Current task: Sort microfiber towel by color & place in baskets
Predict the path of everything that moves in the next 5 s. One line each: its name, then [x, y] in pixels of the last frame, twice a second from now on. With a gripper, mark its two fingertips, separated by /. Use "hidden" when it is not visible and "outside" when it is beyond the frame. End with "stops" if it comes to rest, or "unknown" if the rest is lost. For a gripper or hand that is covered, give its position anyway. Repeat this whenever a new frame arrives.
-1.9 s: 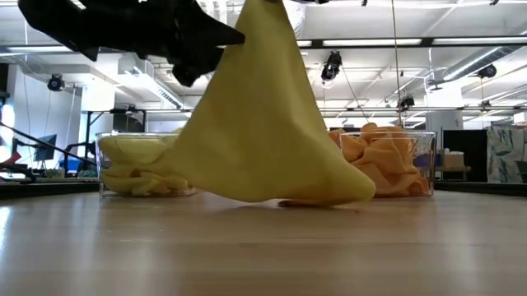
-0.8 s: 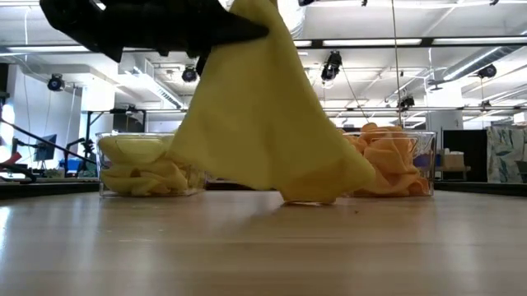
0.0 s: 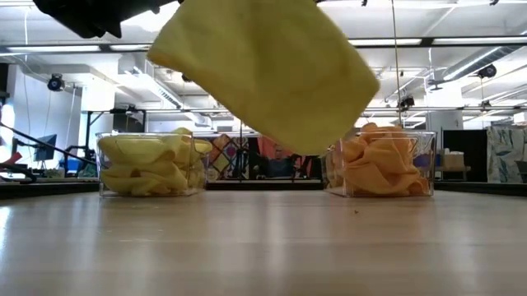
yellow microfiber towel: [267, 62] [204, 64] [161, 76] [143, 80] [148, 93] [156, 112] [160, 118] [163, 124] [162, 127] stops
robot's left gripper: outside outside [180, 1]/[180, 1] [151, 18]/[151, 18] [152, 38]/[152, 38] [176, 72]/[176, 72] [187, 92]/[187, 92] [195, 102]/[195, 102] [186, 115]/[186, 115] [184, 128]/[185, 128] [176, 125]/[184, 121]
robot's right gripper: [242, 6]/[244, 11] [248, 16]/[254, 21] [256, 32]/[262, 35] [256, 31]/[262, 35] [255, 31]/[262, 35] [255, 36]/[262, 40] [255, 44]/[262, 47] [257, 49]/[264, 52] [260, 55]/[266, 57] [262, 61]/[268, 63] [262, 61]/[268, 63]

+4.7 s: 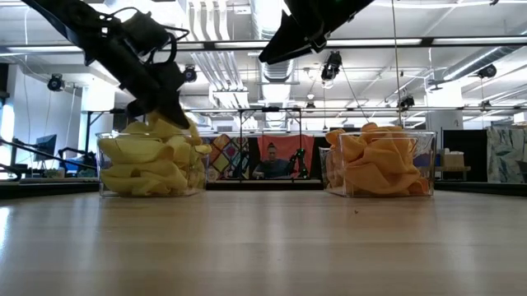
yellow microfiber towel: [161, 132] [159, 129] [157, 126] [157, 126] [157, 126] [158, 127] [158, 126] [160, 127] [160, 132] [159, 142] [156, 147]
robot's left gripper: [183, 127]/[186, 126] [167, 129]/[177, 124] [164, 117]/[175, 113] [163, 119]/[174, 115] [166, 116]/[177, 117] [163, 116]/[177, 117] [157, 89]/[171, 86] [168, 93]/[168, 92] [170, 113]/[170, 113] [163, 134]/[163, 134] [162, 152]/[162, 152]

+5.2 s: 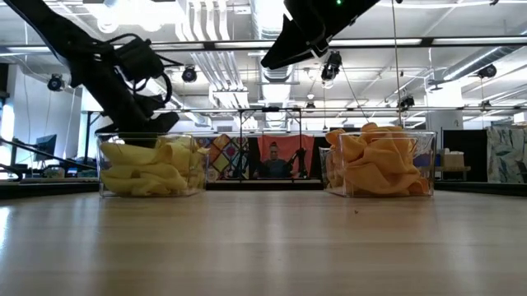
robot's left gripper: [161, 159]/[161, 159] [163, 171]/[163, 171] [164, 175]/[164, 175] [164, 169]/[164, 169] [166, 157]/[166, 157] [166, 131]/[166, 131] [163, 73]/[163, 73] [141, 29]/[141, 29] [116, 15]/[116, 15] [113, 43]/[113, 43] [135, 70]/[135, 70]
robot's right gripper: [264, 66]/[270, 68] [264, 66]/[270, 68] [264, 66]/[270, 68] [264, 66]/[270, 68] [264, 66]/[270, 68] [263, 64]/[269, 66] [282, 58]/[285, 59] [334, 38]/[333, 41] [380, 38]/[377, 41] [419, 47]/[416, 49] [417, 67]/[416, 67]

